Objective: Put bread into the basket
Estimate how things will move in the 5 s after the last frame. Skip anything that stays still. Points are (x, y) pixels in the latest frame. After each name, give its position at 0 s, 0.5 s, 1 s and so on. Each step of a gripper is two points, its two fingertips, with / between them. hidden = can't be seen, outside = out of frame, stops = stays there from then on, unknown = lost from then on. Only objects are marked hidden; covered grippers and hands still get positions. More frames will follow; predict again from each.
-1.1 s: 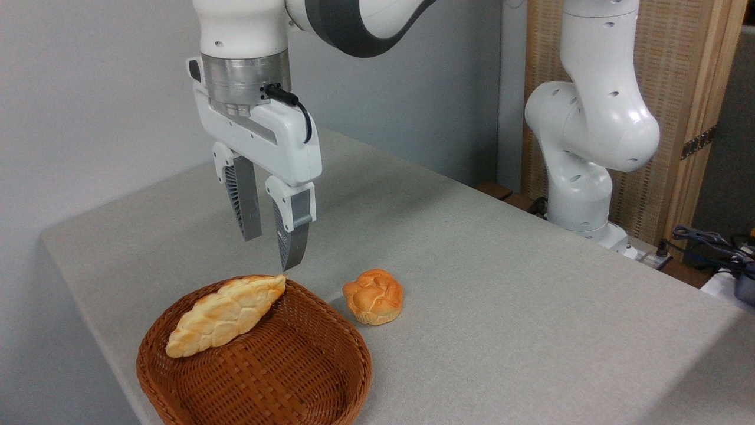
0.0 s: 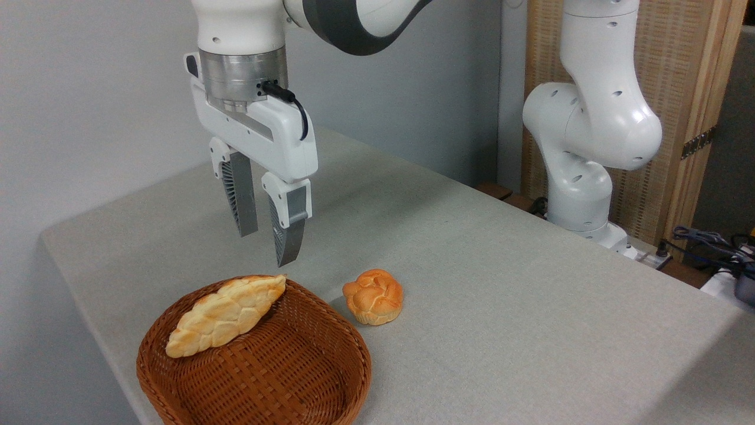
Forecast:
round orange bread roll: (373, 296) (373, 296) (373, 296) (373, 296) (373, 296) (374, 297) (373, 296) (361, 289) (349, 282) (330, 274) (297, 282)
robot gripper: (248, 234)/(285, 264) (248, 234)/(286, 264) (259, 234)/(297, 263) (301, 245)/(338, 275) (355, 267)/(389, 297) (366, 289)/(394, 314) (365, 290)/(392, 314) (353, 281)/(377, 303) (341, 272)/(362, 292) (322, 263)/(341, 282) (290, 270)/(309, 292)

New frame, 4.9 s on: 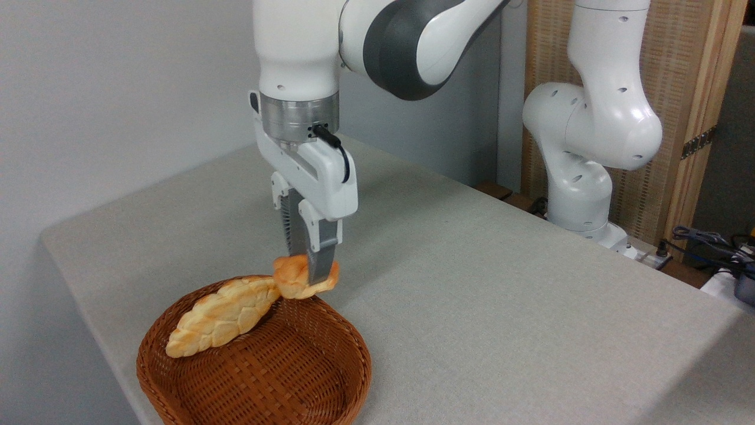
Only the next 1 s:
round orange bread roll: (306, 274) (263, 314) (262, 319)
robot gripper: (298, 262)/(317, 283) (257, 300)/(276, 325) (256, 303)/(276, 329)

